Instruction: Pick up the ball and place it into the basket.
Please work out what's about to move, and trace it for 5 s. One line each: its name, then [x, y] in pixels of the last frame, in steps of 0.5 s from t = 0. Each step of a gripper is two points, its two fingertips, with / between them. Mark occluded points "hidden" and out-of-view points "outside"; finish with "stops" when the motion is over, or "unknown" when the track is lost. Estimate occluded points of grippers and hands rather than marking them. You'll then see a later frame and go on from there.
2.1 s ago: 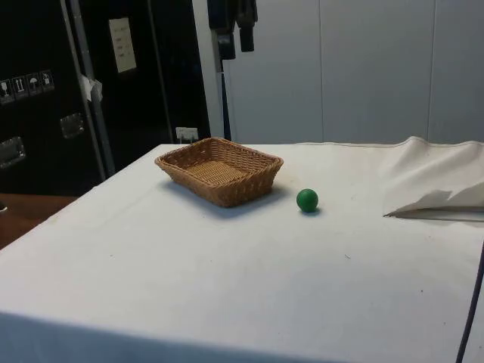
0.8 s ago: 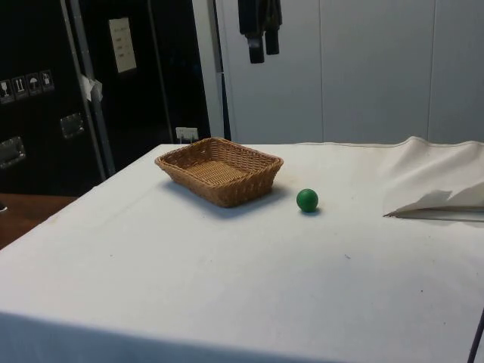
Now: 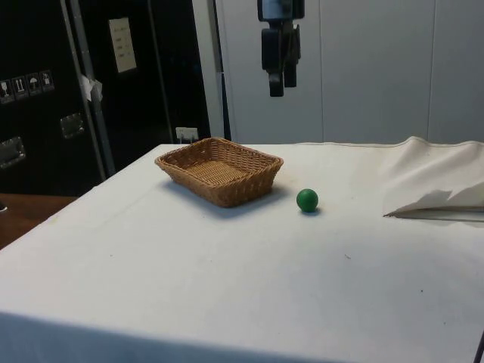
black gripper: [277, 95]/[290, 85] [284, 115]/[296, 105] [288, 139]/[301, 128] [295, 158]/[308, 147] [299, 177]/[311, 164] [299, 190]/[310, 173] [301, 193]/[311, 175] [302, 197]/[312, 178] [304, 200]/[313, 181] [306, 203]/[315, 184] [302, 209]/[315, 187]

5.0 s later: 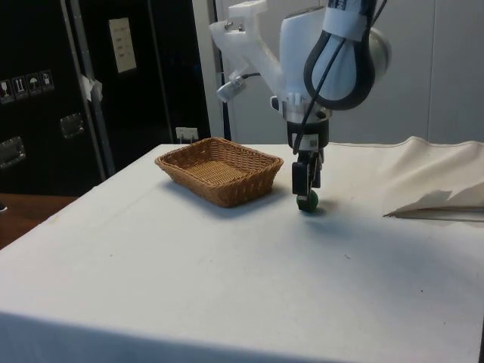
green ball: [307, 200] [308, 200] [304, 195] [296, 184] [290, 174] [281, 163] [269, 147] [252, 144] [232, 141] [219, 142] [214, 146]
black gripper: [302, 209]/[315, 187] [306, 209]/[311, 199] [302, 204]/[307, 194] [295, 193]/[299, 184] [287, 183]/[293, 174] [280, 172]/[284, 163] [268, 155]/[273, 147] [249, 153]/[255, 145] [229, 149]/[236, 142] [215, 150]/[223, 143] [210, 154]/[217, 147]

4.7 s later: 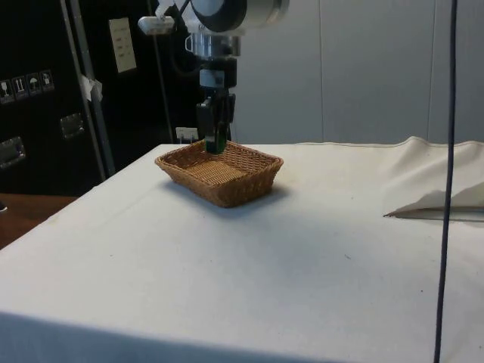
green ball: [216, 144] [212, 148] [211, 154] [212, 164] [211, 170] [208, 174] [206, 178] stops
black gripper: [212, 151]/[219, 144] [209, 156]/[216, 148] [207, 162]/[214, 154] [209, 172]/[216, 164] [209, 167]/[219, 158] [209, 158]/[221, 147] [209, 149]/[224, 136] [207, 141]/[224, 127] [205, 137]/[222, 122] [199, 144]/[215, 129] [191, 137]/[209, 123]

